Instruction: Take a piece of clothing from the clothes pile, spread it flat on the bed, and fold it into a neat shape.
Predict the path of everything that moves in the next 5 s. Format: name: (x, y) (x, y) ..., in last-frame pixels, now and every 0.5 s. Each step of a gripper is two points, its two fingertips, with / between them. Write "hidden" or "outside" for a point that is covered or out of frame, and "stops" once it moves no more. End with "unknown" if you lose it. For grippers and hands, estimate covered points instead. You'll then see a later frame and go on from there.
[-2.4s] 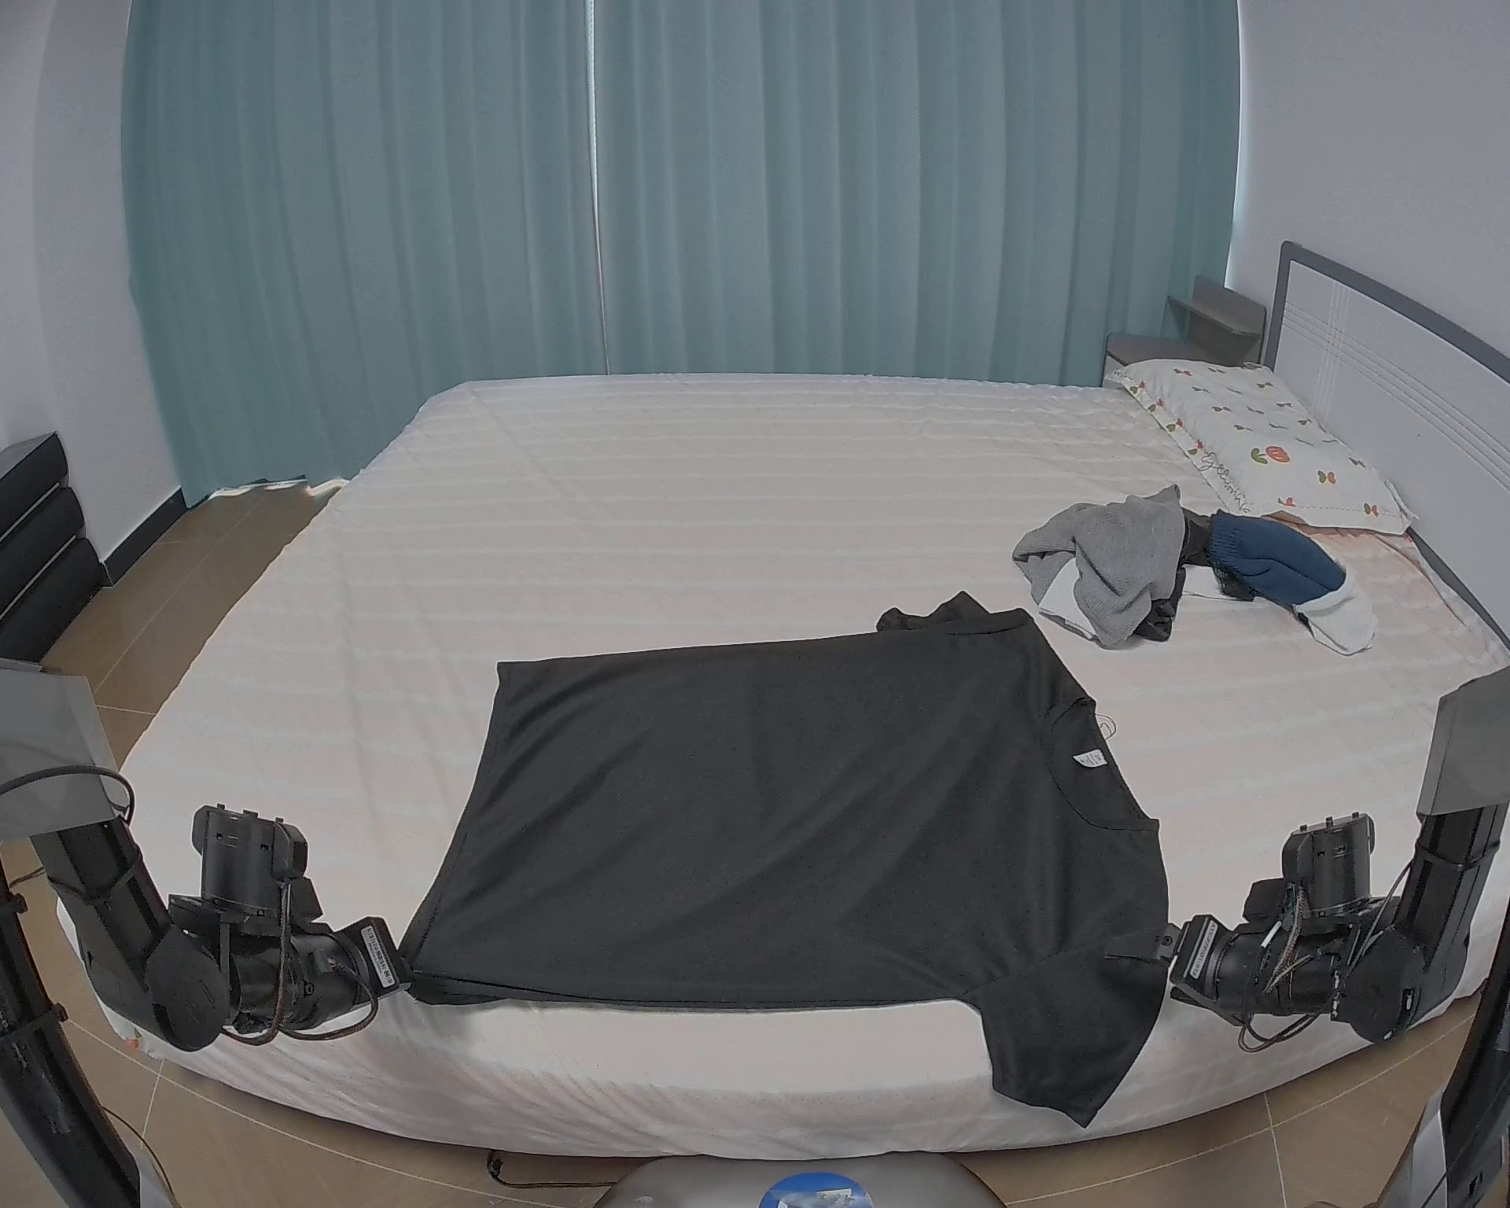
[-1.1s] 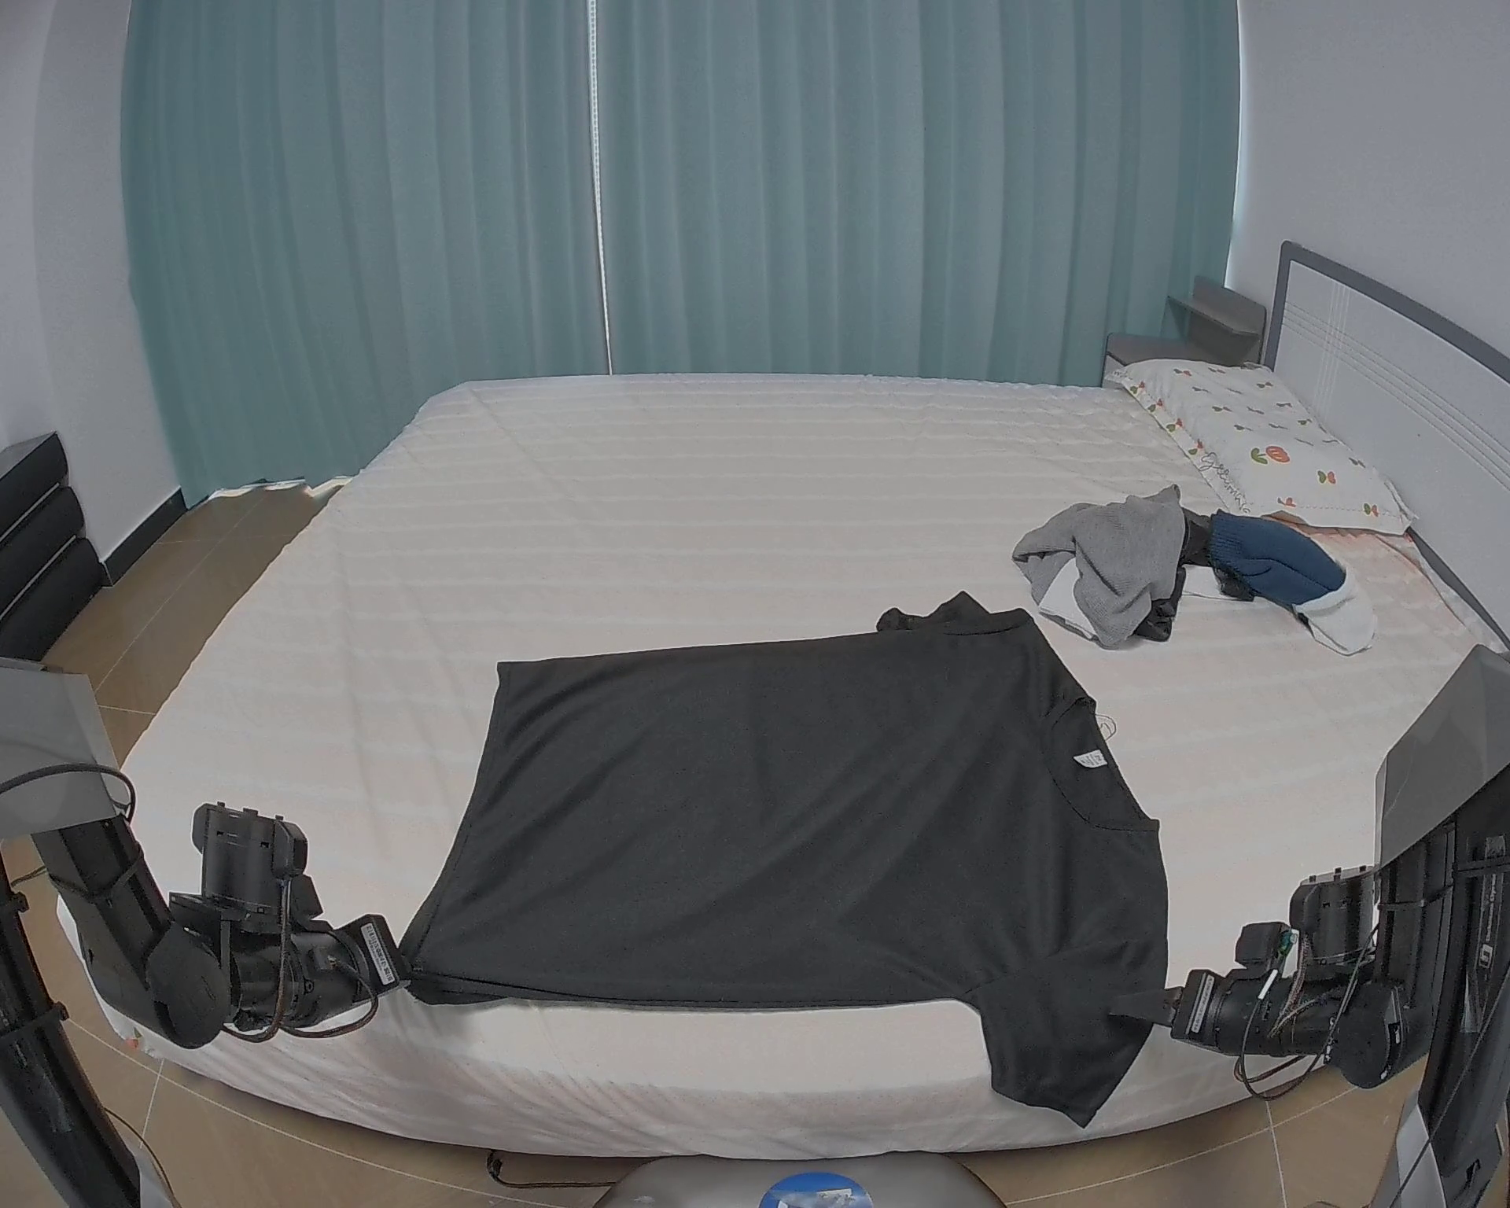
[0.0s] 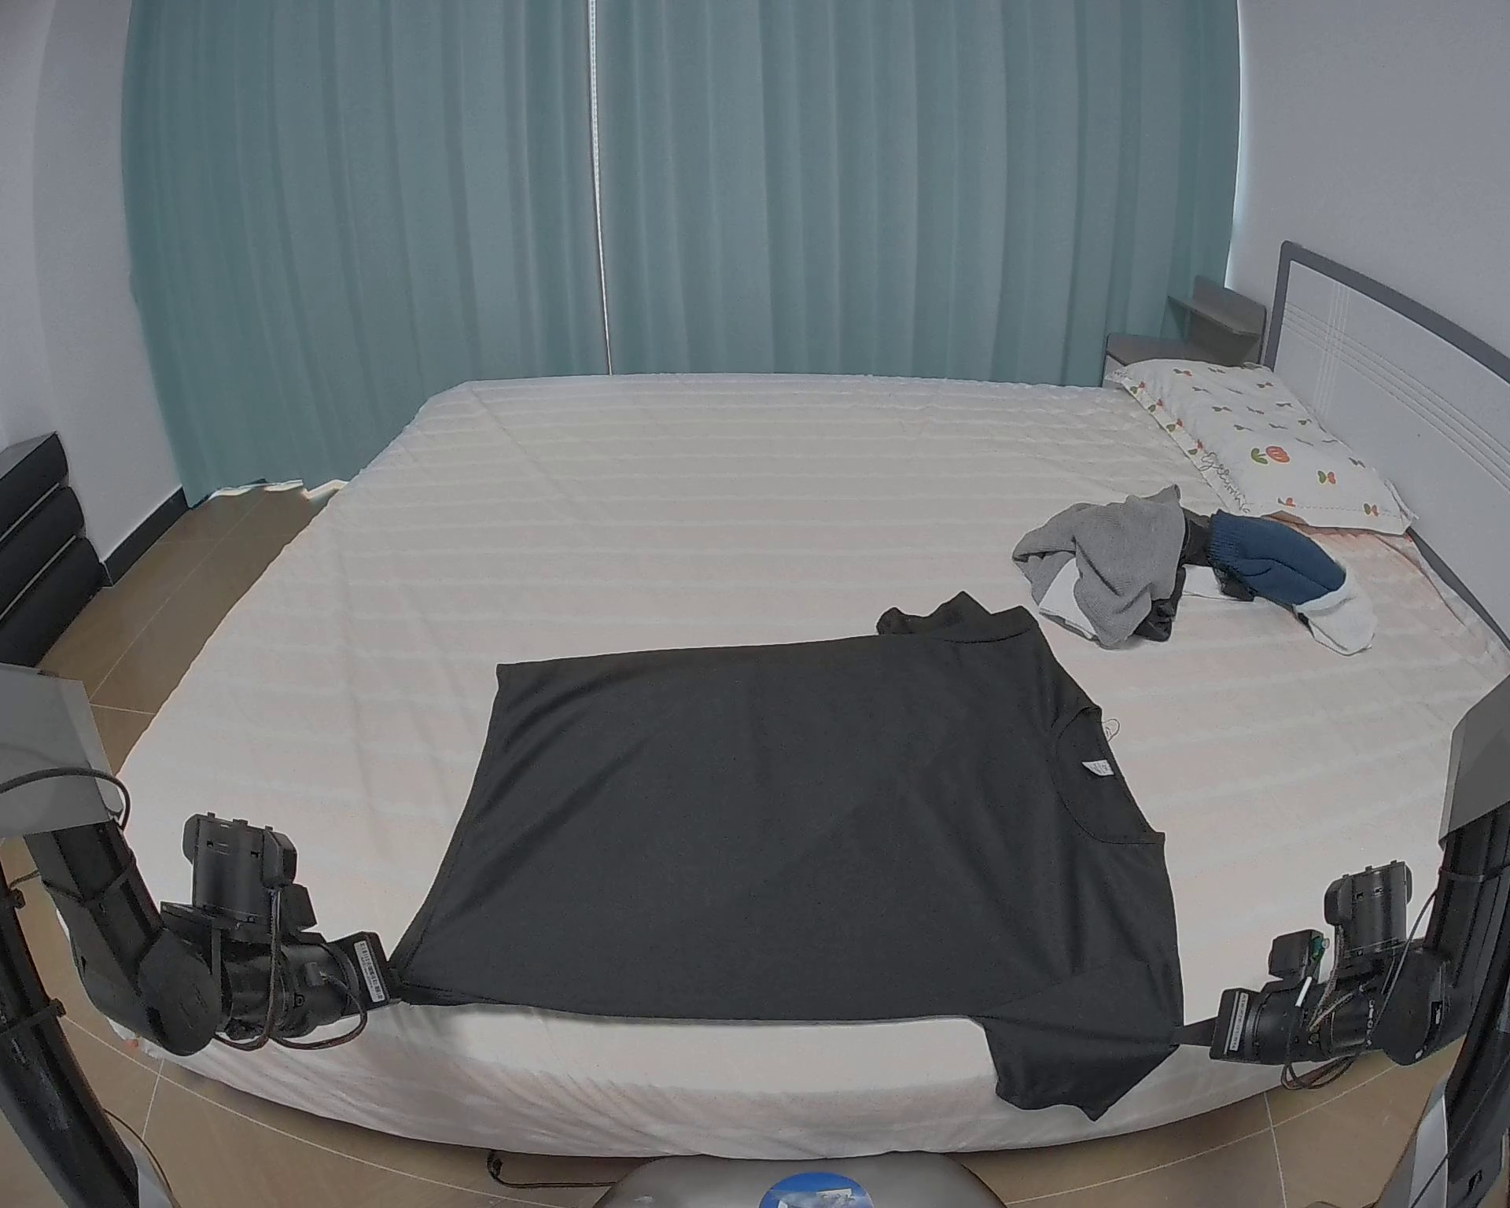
black T-shirt: (826, 835) (826, 863) (823, 887) (822, 909) (819, 901) (816, 864) (816, 856) stops
robot's left gripper: (386, 980)/(391, 979) (375, 1016)/(381, 1016) (358, 1050)/(364, 1050) (343, 1081)/(348, 1082) (339, 1037)/(345, 1037) (337, 938)/(342, 937) (342, 917)/(348, 915) (361, 884)/(366, 883) (385, 882)/(391, 881) (408, 880)/(413, 879) (368, 887)/(458, 867)
robot's right gripper: (1179, 1031)/(1183, 1031) (1193, 1063)/(1196, 1063) (1207, 1073)/(1211, 1072) (1222, 1092)/(1226, 1090) (1229, 1052)/(1233, 1051) (1235, 931)/(1239, 932) (1225, 892)/(1229, 892) (1206, 868)/(1210, 869) (1177, 849)/(1181, 849) (1147, 833)/(1151, 834) (1111, 811)/(1180, 835)

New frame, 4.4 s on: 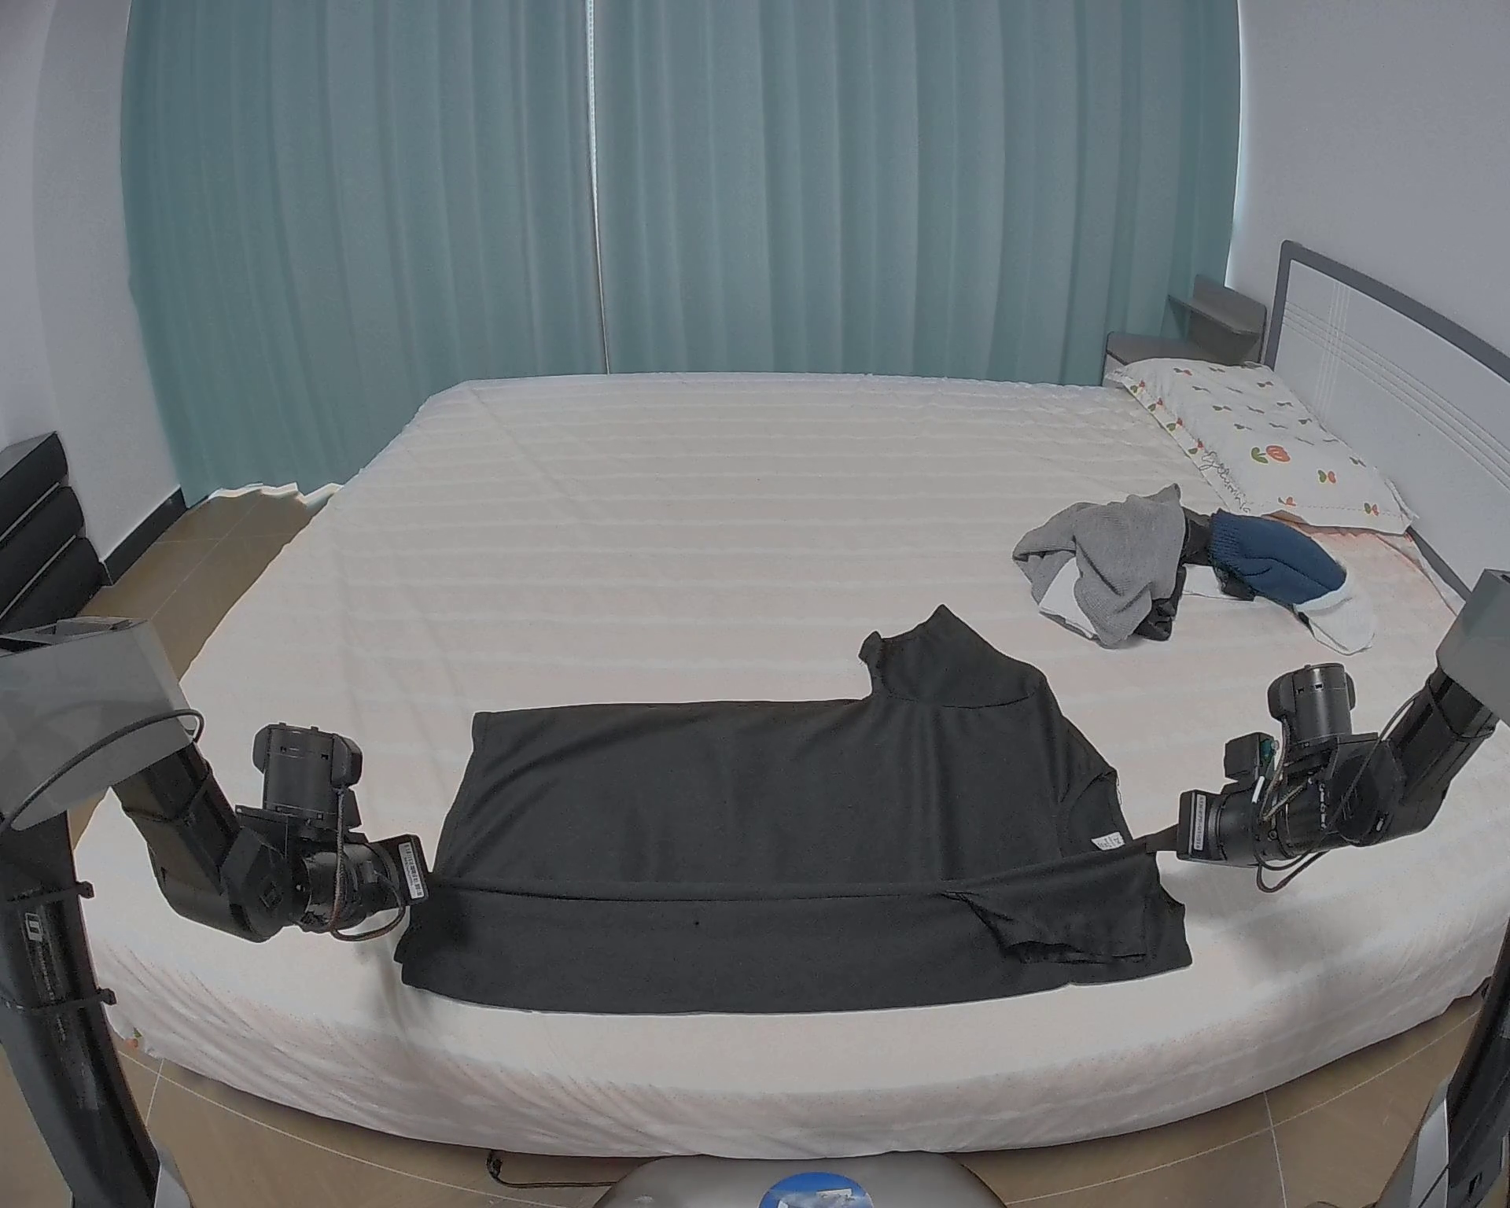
robot's left gripper: (405, 878)/(410, 877) (375, 887)/(455, 869) (355, 893)/(442, 858) (381, 963)/(457, 910) (398, 972)/(465, 907) stops
robot's right gripper: (1152, 833)/(1156, 834) (1112, 823)/(1174, 837) (1124, 829)/(1189, 867) (1118, 851)/(1179, 903) (1083, 863)/(1147, 908) (1077, 876)/(1141, 920) (1116, 908)/(1119, 911) (1144, 912)/(1148, 914) (1126, 908)/(1175, 934) (1063, 836)/(1129, 891) (987, 859)/(1054, 921)

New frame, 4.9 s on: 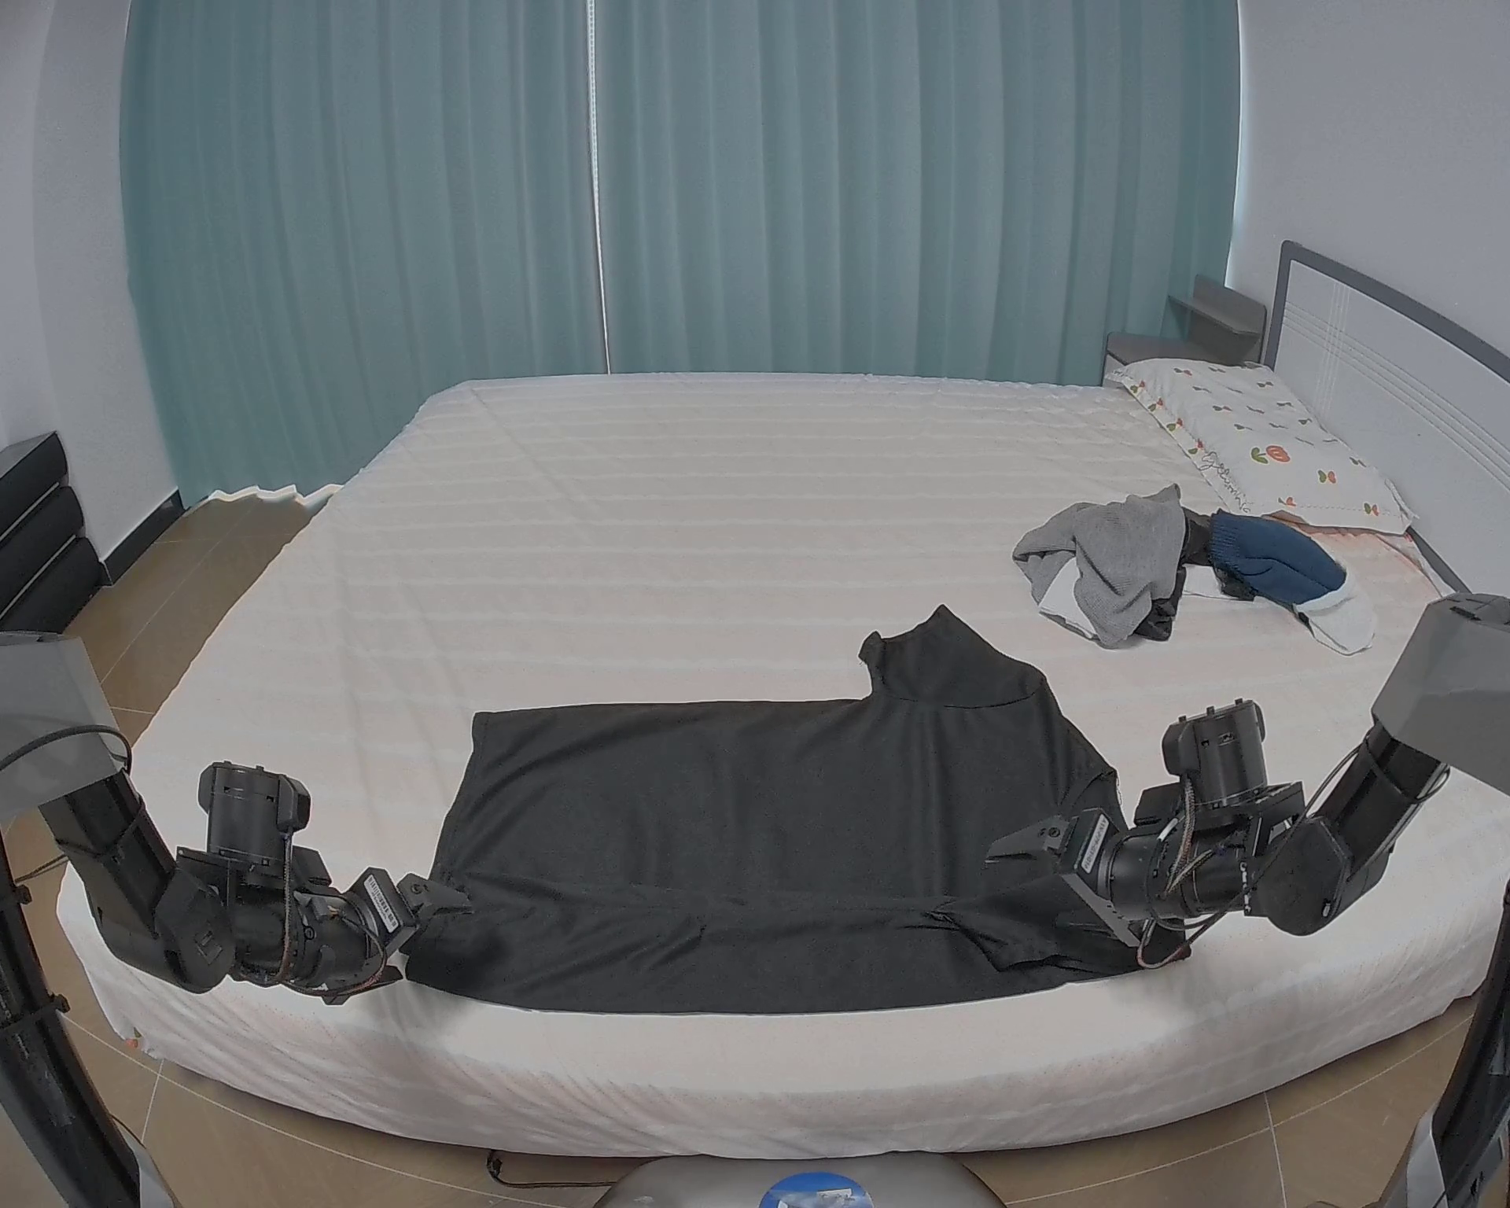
black T-shirt: (809, 849) (809, 849) (809, 849) (809, 849) (810, 849) (817, 851) (827, 860) (808, 867) (797, 889) (797, 901) (797, 904)
robot's left gripper: (399, 972)/(466, 907) (399, 972)/(466, 908) (399, 972)/(466, 908) (398, 971)/(466, 906) (396, 965)/(463, 900) (395, 965)/(463, 900) (403, 962)/(466, 891) (406, 963)/(471, 892) (394, 928)/(458, 856) (401, 820)/(464, 745) (434, 757)/(497, 698)
robot's right gripper: (992, 844)/(1058, 907) (985, 875)/(1053, 934) (960, 857)/(1029, 918) (947, 895)/(1021, 950) (1065, 814)/(1115, 889) (1084, 803)/(1126, 885) stops

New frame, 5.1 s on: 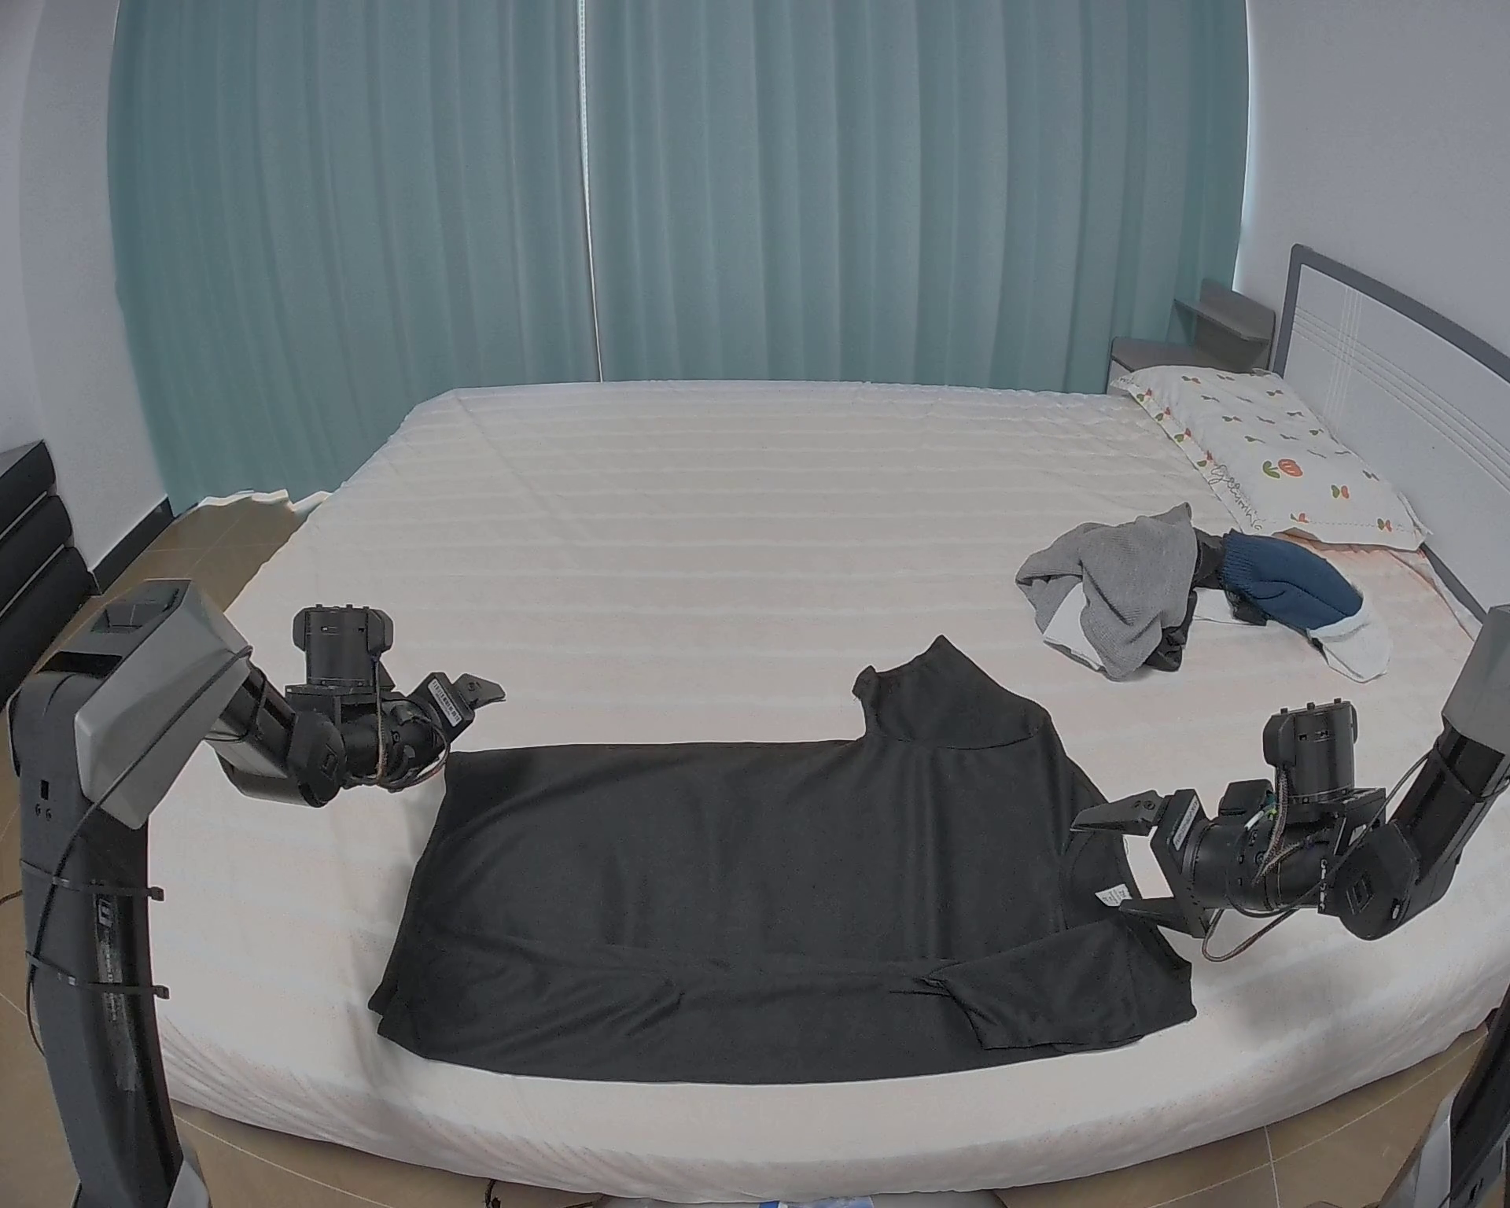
black T-shirt: (797, 904) (797, 904) (796, 902) (794, 900) (793, 899) (793, 899) (793, 895) (790, 886) (786, 875) (786, 885) (786, 904)
robot's left gripper: (436, 754)/(499, 696) (442, 768)/(503, 713) (459, 742)/(463, 739) (445, 723)/(448, 720) (444, 726)/(447, 722) (444, 730)/(447, 726) (441, 723)/(445, 719) (428, 703)/(431, 699) (415, 695)/(418, 691) (406, 718)/(409, 714) (386, 762)/(389, 759)
robot's right gripper: (1079, 814)/(1124, 894) (1079, 803)/(1123, 884) (1082, 742)/(1128, 822) (1051, 686)/(1109, 747) (1022, 672)/(1084, 717) (1006, 676)/(1055, 710) (1044, 684)/(1048, 686) (1069, 638)/(1072, 641) (1069, 648)/(1072, 650) (1084, 673)/(1087, 675) (1097, 735)/(1101, 737)

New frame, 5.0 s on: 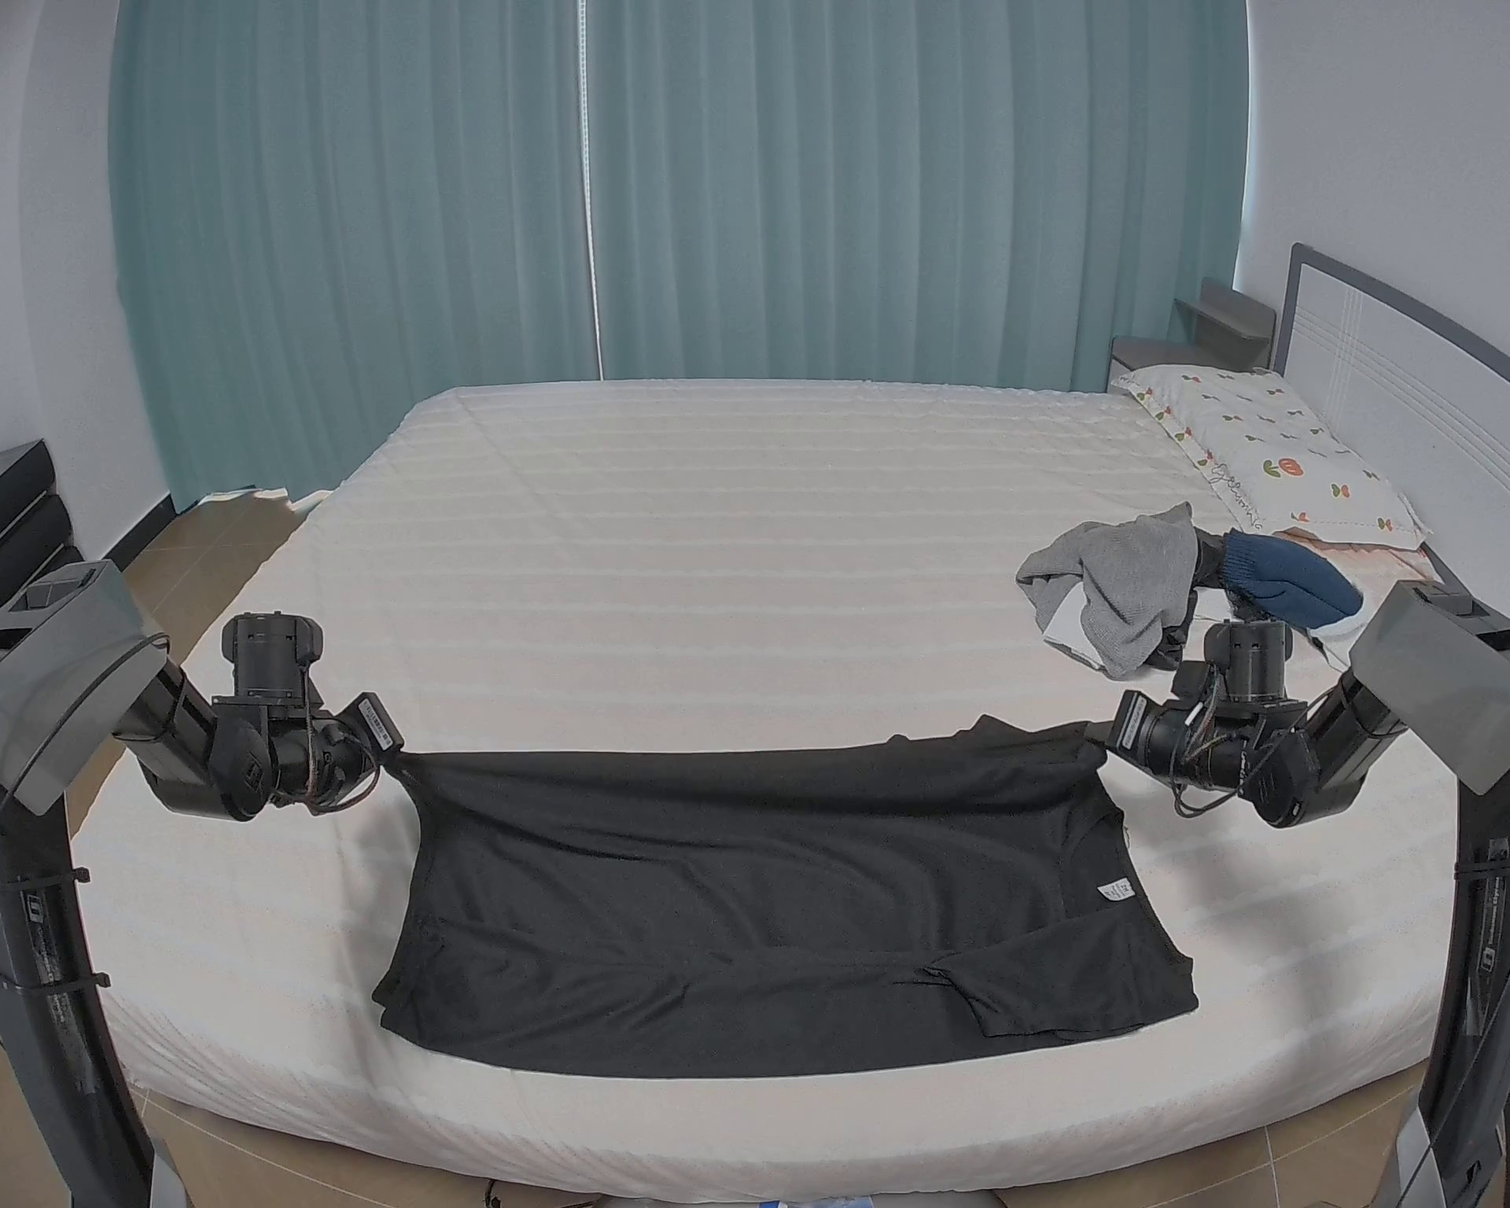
black T-shirt: (786, 904) (788, 915) (784, 886) (785, 885) (789, 912) (793, 937) stops
robot's left gripper: (386, 762)/(389, 759) (385, 806)/(389, 803) (396, 709)/(400, 706) (409, 714)/(413, 711) (399, 802)/(404, 799) (397, 892)/(401, 890) (369, 916)/(448, 889) (367, 887)/(449, 845) (395, 840)/(464, 783) (429, 823)/(433, 820) (420, 806)/(423, 802)
robot's right gripper: (1097, 735)/(1101, 737) (1129, 756)/(1133, 758) (1121, 660)/(1125, 661) (1108, 670)/(1111, 672) (1128, 761)/(1131, 763) (1133, 855)/(1137, 856) (1115, 861)/(1153, 870) (1116, 774)/(1173, 814) (1111, 748)/(1155, 810) (1107, 760)/(1150, 822) (1101, 759)/(1144, 819)

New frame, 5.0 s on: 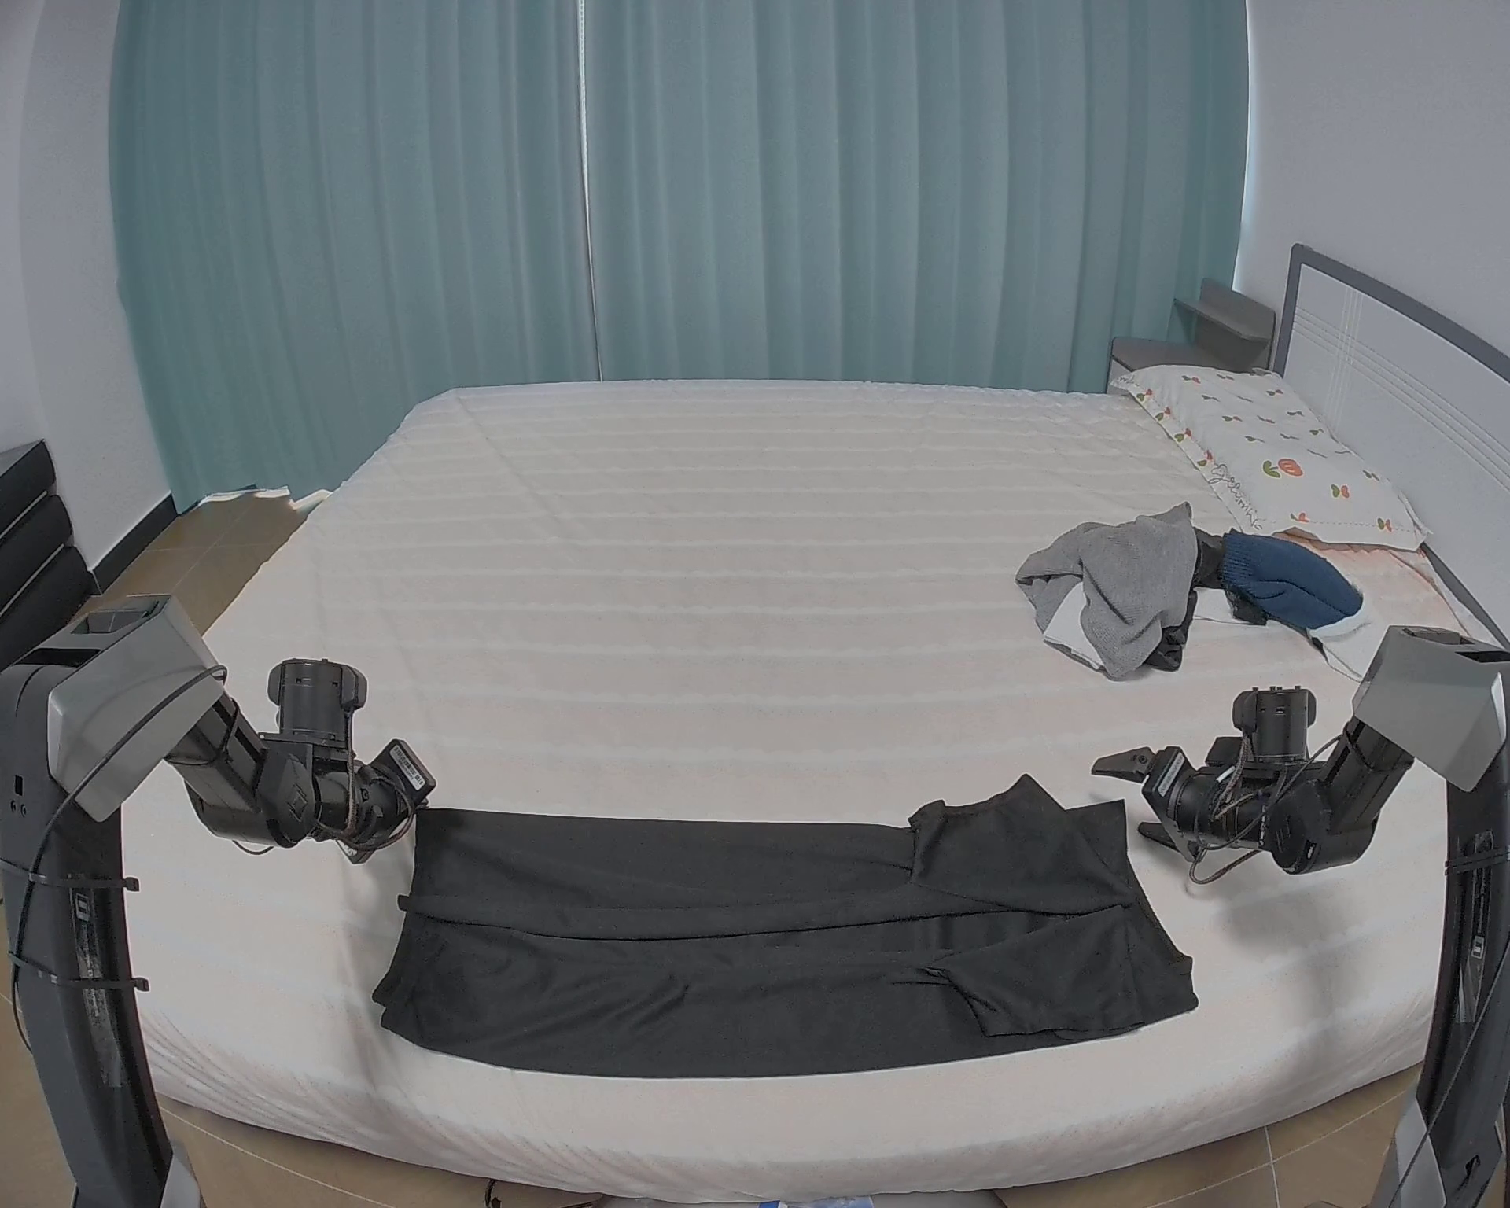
robot's left gripper: (420, 806)/(423, 802) (419, 810)/(423, 806) (420, 813)/(423, 810) (417, 822)/(430, 809) (398, 854)/(458, 790) (392, 864)/(451, 798) (392, 864)/(451, 798) (391, 863)/(451, 798) (384, 862)/(445, 795) (396, 888)/(464, 823) (389, 915)/(461, 852)
robot's right gripper: (1101, 759)/(1144, 819) (1096, 764)/(1132, 814) (1114, 775)/(1116, 778) (1111, 759)/(1126, 782) (1081, 745)/(1134, 790) (1029, 801)/(1090, 827) (1037, 802)/(1097, 827) (1082, 843)/(1085, 844) (1101, 860)/(1105, 861) (1086, 852)/(1149, 869) (1098, 829)/(1159, 884)

